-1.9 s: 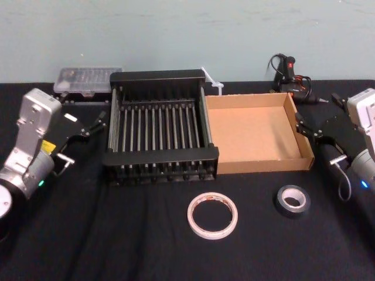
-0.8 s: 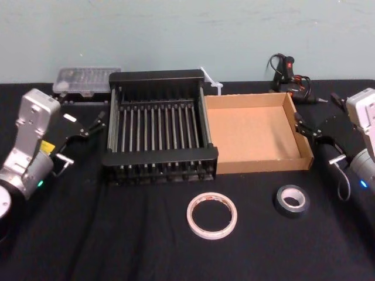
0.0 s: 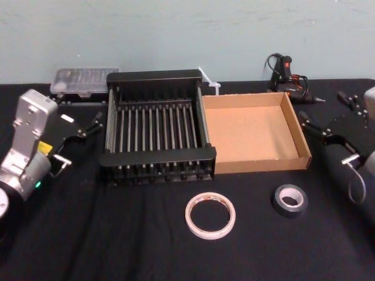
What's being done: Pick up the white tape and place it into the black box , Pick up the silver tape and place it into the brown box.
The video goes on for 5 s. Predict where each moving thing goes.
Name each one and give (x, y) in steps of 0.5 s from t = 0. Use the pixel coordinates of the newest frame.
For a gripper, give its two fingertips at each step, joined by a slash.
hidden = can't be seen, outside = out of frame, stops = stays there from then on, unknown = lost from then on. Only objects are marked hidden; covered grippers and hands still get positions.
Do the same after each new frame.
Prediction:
silver tape roll: (292, 201) (292, 201) (292, 201) (292, 201) (292, 201) (292, 201) (292, 201) (292, 201) (292, 201) (295, 201) (300, 200)
robot's right gripper: (308, 114)/(343, 97) (320, 130)/(355, 113) (314, 163)/(347, 144) (304, 180)/(335, 162) (298, 191)/(328, 174) (297, 196)/(326, 179) (296, 197)/(325, 181) (296, 197)/(325, 182) (296, 197)/(325, 182) (300, 194)/(319, 184) (309, 191)/(314, 188)

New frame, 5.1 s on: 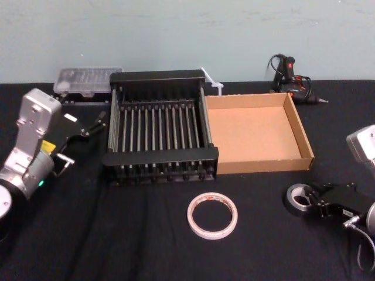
silver tape roll: (301, 200) (301, 200) (299, 191) (297, 163) (292, 143) (289, 140) (285, 136) (286, 145) stops
robot's right gripper: (309, 191)/(314, 188) (309, 191)/(314, 188) (308, 181)/(313, 179) (306, 154)/(311, 152) (304, 133)/(309, 131) (297, 128)/(302, 127) (297, 128)/(302, 127) (290, 129)/(307, 124) (284, 132)/(313, 123) (284, 132)/(314, 122) (274, 139)/(303, 126)

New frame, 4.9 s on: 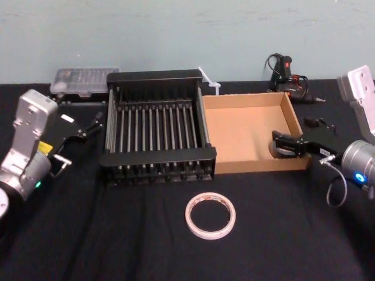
robot's right gripper: (278, 135)/(308, 124) (258, 155)/(284, 137) (240, 184)/(265, 162) (231, 201)/(253, 178) (226, 207)/(248, 184) (221, 213)/(243, 188) (219, 217)/(241, 193) (218, 218)/(239, 193) (218, 219)/(239, 194) stops

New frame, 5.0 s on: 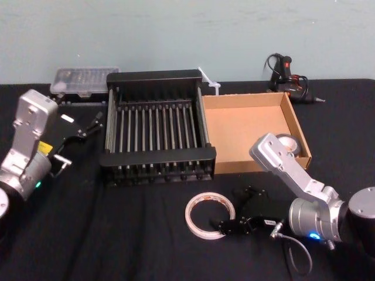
white tape roll: (212, 215) (212, 215) (210, 216) (212, 224) (216, 228) (225, 216) (237, 200) (251, 179) (258, 153) (245, 139) (223, 131)
robot's right gripper: (218, 220)/(239, 196) (218, 220)/(239, 196) (223, 214)/(234, 201) (228, 210)/(232, 206) (229, 209)/(232, 207) (230, 209)/(232, 206) (242, 191)/(244, 189) (268, 162)/(270, 160) (275, 138)/(278, 136) (261, 123)/(264, 122) (238, 113)/(241, 111)

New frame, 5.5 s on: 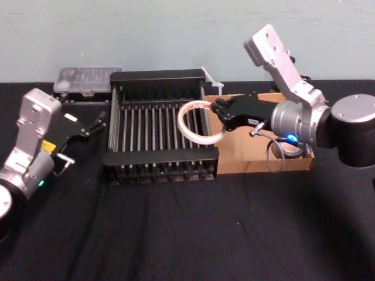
white tape roll: (202, 122) (192, 118) (185, 115) (185, 134) (186, 139) stops
robot's right gripper: (216, 107)/(218, 105) (203, 103)/(206, 101) (201, 99)/(203, 97) (195, 102)/(206, 94) (189, 107)/(212, 90) (195, 99)/(223, 80) (238, 93)/(271, 76) (259, 112)/(292, 98) (265, 115)/(299, 102) stops

